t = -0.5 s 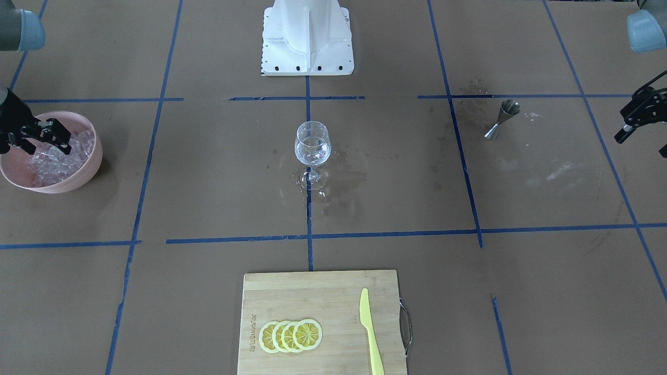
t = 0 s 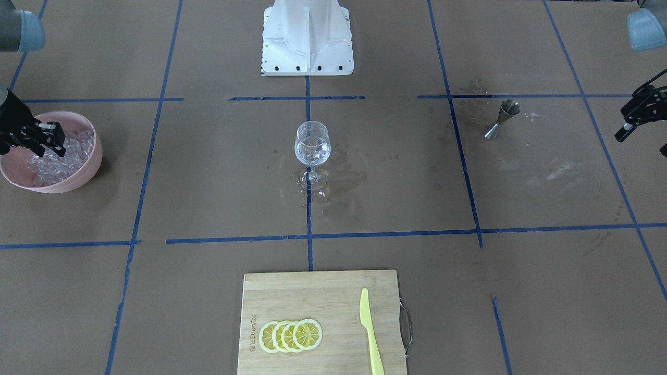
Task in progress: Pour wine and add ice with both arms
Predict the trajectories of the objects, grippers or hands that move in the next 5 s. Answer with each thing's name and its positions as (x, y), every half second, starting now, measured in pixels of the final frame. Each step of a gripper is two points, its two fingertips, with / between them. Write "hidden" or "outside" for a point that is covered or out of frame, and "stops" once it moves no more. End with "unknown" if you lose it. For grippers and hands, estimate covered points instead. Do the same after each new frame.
clear ice cube: (54, 154) (68, 154) (80, 153) (147, 147) (230, 139) (306, 132) (309, 130) (311, 133) (312, 144) stops
robot's left gripper: (663, 153)/(620, 139) (663, 152)/(621, 139) (663, 152)/(621, 139) (664, 153)/(621, 140) (664, 152)/(622, 139) (664, 152)/(621, 138) (664, 151)/(621, 138) (664, 151)/(621, 138) (664, 150)/(623, 138) (665, 148)/(625, 140) outside/(653, 142)
robot's right gripper: (61, 154)/(49, 154) (61, 149)/(50, 150) (100, 153)/(90, 154) (219, 151)/(209, 149) (290, 144)/(280, 142) (314, 134)/(304, 132) (319, 129)/(308, 128) (315, 134)/(292, 129) (205, 155)/(166, 149) (44, 185)/outside outside

